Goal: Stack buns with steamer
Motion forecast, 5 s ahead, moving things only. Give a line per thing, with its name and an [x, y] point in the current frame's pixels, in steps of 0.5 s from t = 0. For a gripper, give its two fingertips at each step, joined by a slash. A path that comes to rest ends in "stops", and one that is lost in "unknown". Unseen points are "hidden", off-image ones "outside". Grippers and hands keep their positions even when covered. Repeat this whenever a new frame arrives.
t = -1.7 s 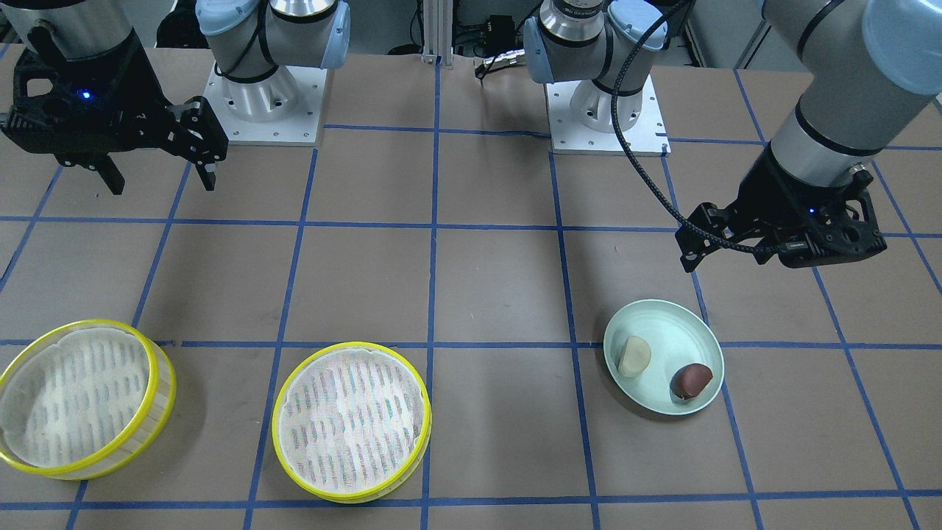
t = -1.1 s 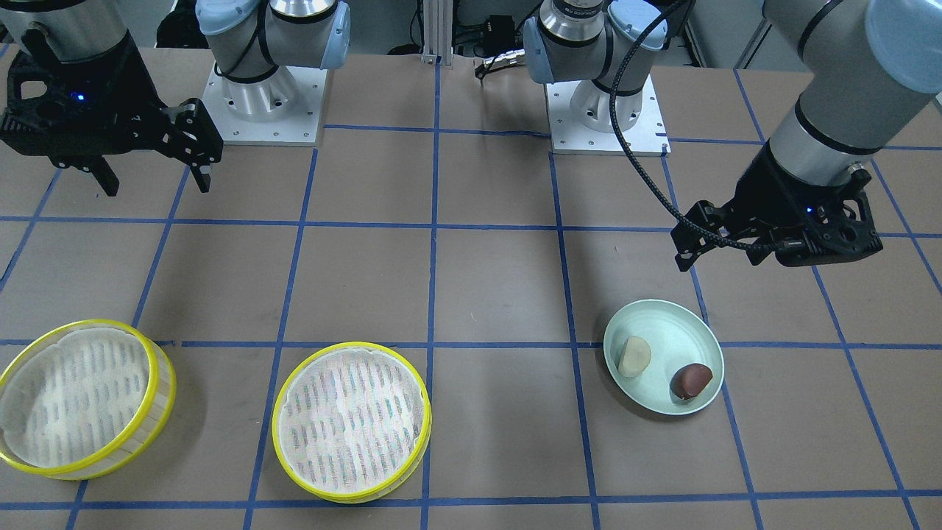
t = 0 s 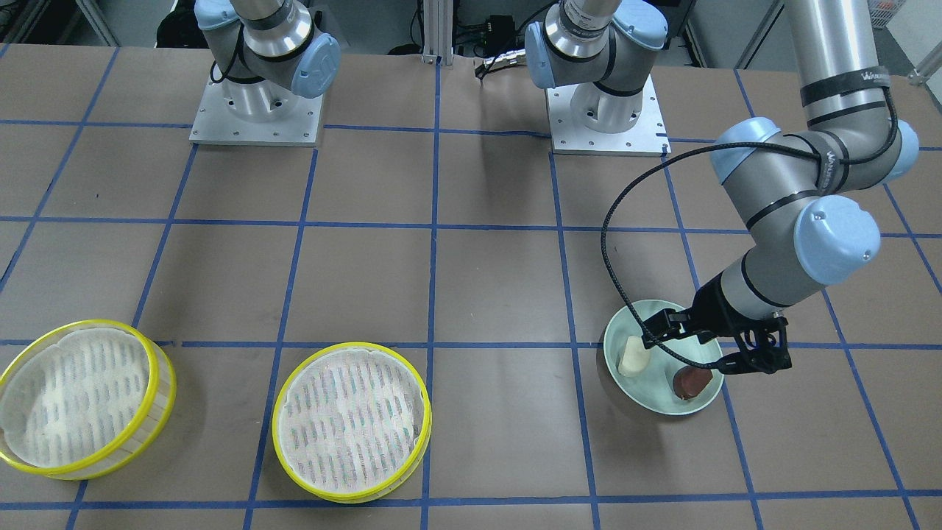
white bun: [634, 356] [634, 356] [634, 357] [619, 376] [574, 391] [464, 400] [409, 399] [399, 396] stops
yellow-rimmed steamer tray: [82, 399] [82, 399] [82, 399] [82, 399] [80, 397] [74, 391] [83, 388] [114, 389] [160, 392] [190, 396] [260, 401]
robot's left gripper: [700, 333]/[650, 338] [671, 348]/[625, 353] [657, 353]/[624, 357] [660, 370]/[650, 372] [576, 394]/[571, 396] [447, 399]/[443, 399] [401, 393]/[396, 394] [415, 383]/[372, 393] [409, 375]/[360, 387] [413, 377]/[361, 389] [553, 376]/[497, 385]
robot's right gripper: outside outside [17, 398]/outside [20, 405]/outside [12, 409]/[3, 411] outside outside [22, 401]/[16, 401] [79, 396]/[72, 396] [100, 396]/[94, 397] [172, 395]/[165, 395]

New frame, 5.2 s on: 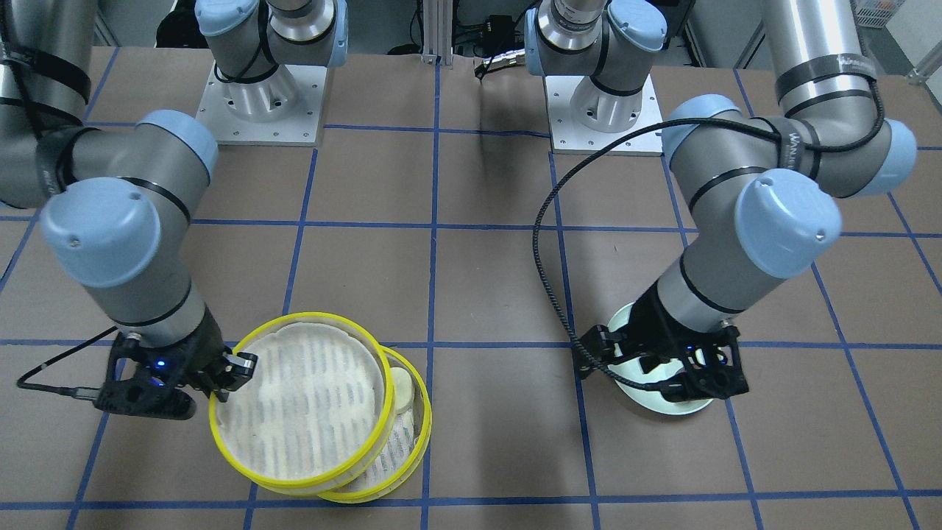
brown bun: hidden hidden [692, 381] hidden hidden hidden [618, 396] [497, 389] [416, 386] [407, 391] [399, 397]
yellow-rimmed steamer tray: [303, 403] [327, 407] [344, 409] stops
robot's left gripper: [638, 365]/[580, 371] [735, 357]/[674, 347] [725, 385]/[670, 365] [708, 387]/[666, 369] [698, 384]/[667, 370] [681, 383]/[675, 381] [625, 395]/[619, 395] [505, 400]/[500, 401] [414, 387]/[409, 388] [406, 383]/[372, 391] [426, 373]/[370, 381]
robot's right gripper: [222, 393]/[216, 393] [266, 396]/[260, 395] [272, 399]/[266, 398] [276, 395]/[269, 393] [281, 365]/[220, 360] [267, 230]/[186, 228] [268, 185]/[188, 186] stops

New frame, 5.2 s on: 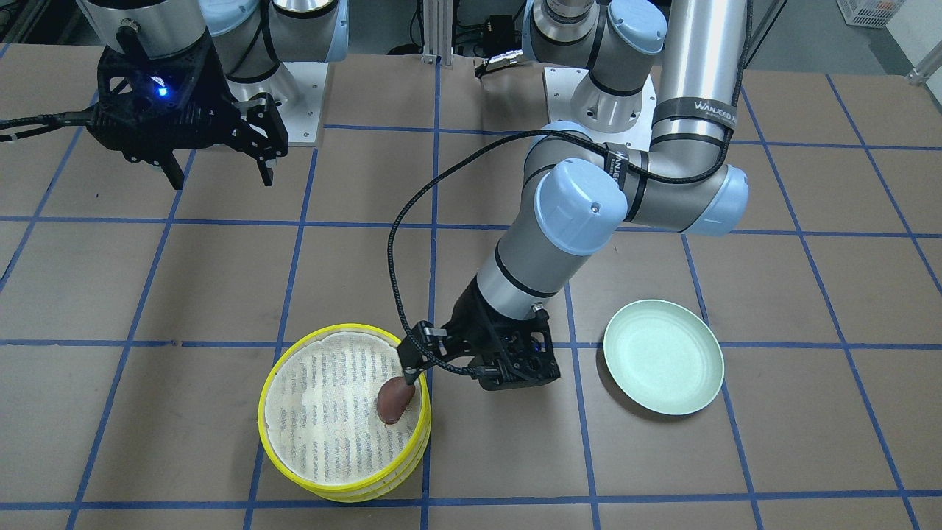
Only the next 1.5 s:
robot's left gripper: [468, 371]/[409, 378] [600, 346]/[545, 361] [697, 317]/[638, 328] [714, 301]/[651, 311]

